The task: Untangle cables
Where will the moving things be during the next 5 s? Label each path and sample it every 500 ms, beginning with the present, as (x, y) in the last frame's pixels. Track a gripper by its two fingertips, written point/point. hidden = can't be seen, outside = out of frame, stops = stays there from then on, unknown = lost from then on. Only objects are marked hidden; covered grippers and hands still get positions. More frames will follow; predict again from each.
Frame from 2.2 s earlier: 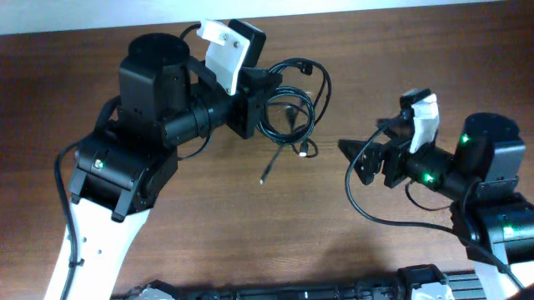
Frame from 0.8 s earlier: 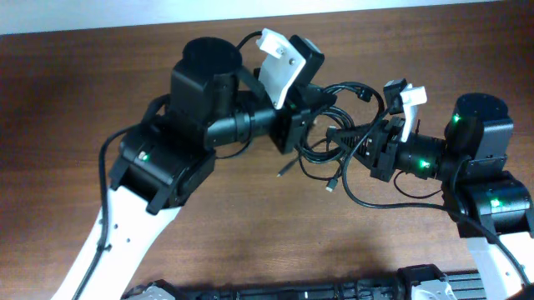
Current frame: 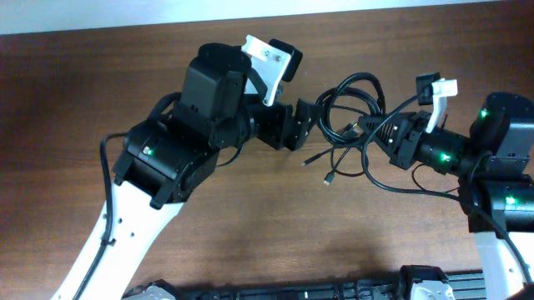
thick black cable: (350, 111) (348, 106) (351, 105) (353, 107) (354, 107) (354, 107) (351, 107) (354, 103) (355, 97) (354, 98) (346, 116)
thin black cable: (343, 147) (340, 142) (343, 143) (349, 145) (355, 142) (361, 136) (355, 136) (359, 133) (362, 129) (360, 129) (344, 150)
robot's left gripper: (283, 91)/(322, 110) (288, 95)/(323, 109) (291, 99)/(324, 111) (298, 104)/(325, 113) (305, 117)/(317, 124) (323, 118)/(336, 127) (323, 119)/(334, 125) (307, 115)/(323, 121) (310, 104)/(330, 110) (319, 102)/(327, 105) (297, 80)/(330, 124)
robot's right gripper: (361, 119)/(362, 119) (361, 114)/(361, 114) (362, 112)/(362, 112) (363, 112)/(363, 112) (364, 108)/(364, 108) (363, 107)/(363, 107) (364, 106)/(364, 106) (366, 100)/(366, 100) (366, 100)/(366, 100) (366, 100)/(366, 100) (361, 101)/(361, 101)

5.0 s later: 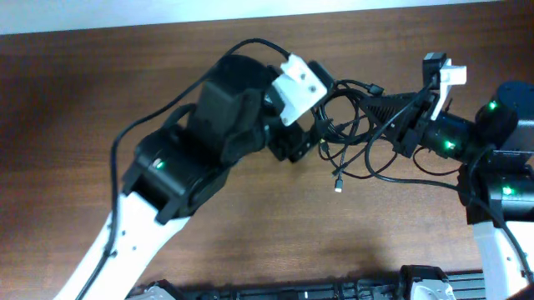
thick black cable: (346, 115) (342, 126) (337, 135) (335, 136) (315, 107) (301, 91) (306, 92) (316, 98) (320, 103) (313, 102) (307, 100)
thin black cable: (345, 150) (340, 157) (334, 167) (331, 165) (306, 136) (291, 118) (291, 131) (295, 134) stops
robot's left gripper: (298, 83)/(330, 121) (306, 79)/(318, 137) (329, 82)/(334, 142) (344, 119)/(344, 119) (317, 95)/(318, 96) (289, 77)/(289, 78) (292, 80)/(293, 80) (305, 87)/(305, 88) (316, 95)/(316, 95) (285, 88)/(286, 88) (281, 102)/(281, 101)
robot's right gripper: (361, 101)/(361, 101) (354, 117)/(354, 117) (352, 123)/(352, 123) (352, 124)/(352, 123) (352, 123)/(355, 115) (352, 127)/(365, 126) (319, 127)/(340, 128) (326, 115)/(337, 116) (334, 114)/(334, 114) (318, 120)/(318, 120) (326, 105)/(326, 105)

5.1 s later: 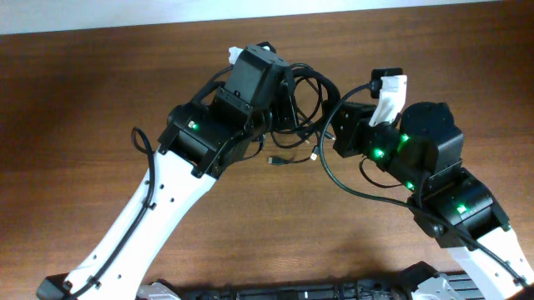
thick black cable: (306, 100) (299, 106) (310, 109) (318, 111) (315, 111) (310, 108) (304, 104) stops
thin black cable: (296, 134) (282, 144) (288, 143) (291, 144) (290, 144) (287, 143) (284, 142) (283, 140) (278, 141) (280, 144) (282, 144)
robot's left gripper: (283, 103)/(284, 103) (283, 104)/(284, 104) (293, 97)/(294, 97) (301, 100)/(301, 100) (298, 101)/(298, 102) (282, 98)/(282, 98) (280, 96)/(281, 96) (286, 93)/(287, 93) (295, 99)/(296, 99) (301, 103)/(301, 103) (293, 99)/(293, 99)
robot's right gripper: (330, 102)/(330, 102) (357, 94)/(383, 99) (331, 112)/(360, 105) (334, 112)/(363, 109) (341, 112)/(371, 113) (362, 110)/(393, 114) (327, 121)/(356, 113) (318, 124)/(346, 116) (318, 121)/(346, 113) (310, 120)/(336, 111) (314, 105)/(329, 98)

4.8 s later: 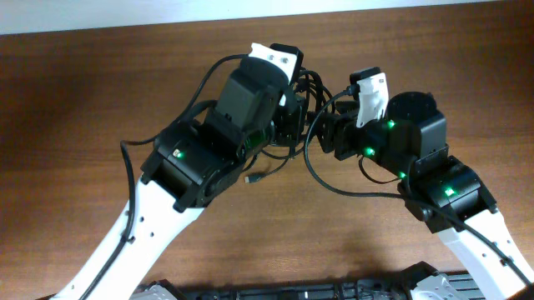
thick black cable: (305, 107) (300, 102) (304, 96) (300, 98) (291, 101) (282, 103) (290, 104) (301, 110) (306, 114) (310, 118) (319, 119)
thin black cable: (282, 146) (281, 142) (299, 127) (290, 126) (273, 125) (258, 125) (274, 126) (283, 131) (286, 136) (289, 141) (299, 139)
robot's left gripper: (295, 99)/(295, 99) (287, 94)/(287, 94) (273, 86)/(273, 86) (268, 96)/(268, 96) (278, 102)/(278, 102) (251, 95)/(252, 95) (255, 89)/(255, 89) (279, 97)/(279, 98) (294, 105)/(294, 105) (301, 109)/(301, 109) (303, 108)/(303, 109)
robot's right gripper: (310, 113)/(334, 104) (318, 98)/(318, 98) (330, 107)/(330, 107) (354, 108)/(354, 108) (362, 120)/(363, 120) (341, 122)/(371, 118) (309, 135)/(339, 116) (312, 127)/(344, 109) (314, 123)/(346, 105) (312, 113)/(345, 100) (343, 92)/(384, 99)

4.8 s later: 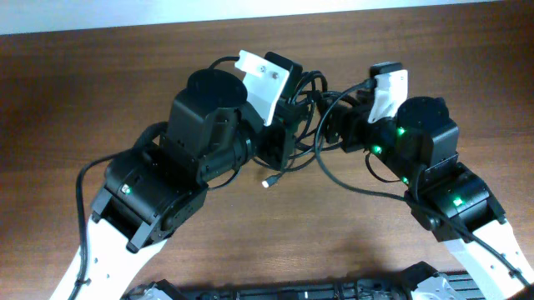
thick black cable: (313, 120) (324, 117) (286, 114) (238, 107) (263, 116) (305, 137) (306, 151) (305, 151) (345, 110) (402, 64) (410, 73)
thin black cable: (291, 143) (296, 129) (268, 133) (226, 134) (244, 142) (292, 167) (297, 171) (306, 166) (326, 158) (356, 144) (370, 145)
robot's left gripper: (304, 109)/(304, 110) (286, 100)/(286, 100) (254, 94)/(254, 94) (205, 87)/(205, 87) (221, 87)/(221, 87) (282, 116)/(282, 117) (292, 120)/(297, 129) (282, 108)/(299, 134) (264, 101)/(288, 132) (198, 80)/(253, 102) (195, 82)/(252, 103)
robot's right gripper: (323, 98)/(360, 92) (358, 96)/(400, 110) (388, 108)/(432, 126) (408, 111)/(453, 133) (362, 111)/(410, 112) (315, 151)/(350, 118) (322, 142)/(323, 141) (326, 138)/(326, 138) (338, 117)/(338, 117) (489, 16)/(489, 16) (456, 3)/(456, 3)

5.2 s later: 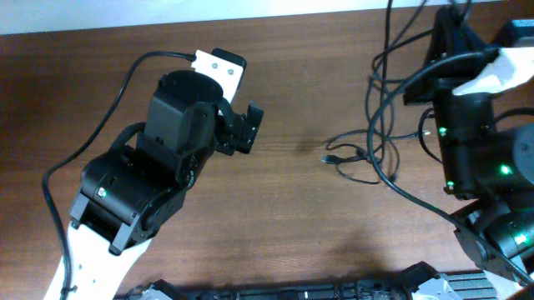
thick black cable: (392, 88) (355, 175) (350, 178) (349, 178) (349, 179) (349, 179) (349, 180) (385, 134) (421, 88) (476, 125) (476, 192)
thin black cable: (363, 156) (355, 163) (355, 165) (356, 167) (356, 167) (356, 168) (356, 169) (351, 160) (346, 152) (346, 152) (352, 157)
robot's left gripper: (195, 83)/(252, 105) (195, 83)/(252, 104) (198, 81)/(253, 100) (158, 86)/(215, 89) stops
robot's right gripper: (438, 16)/(438, 16) (349, 130)/(389, 116) (333, 137)/(376, 125) (292, 156)/(327, 146) (277, 157)/(310, 150) (262, 160)/(285, 154) (281, 169)/(281, 169) (306, 87)/(306, 87) (449, 19)/(449, 19) outside outside

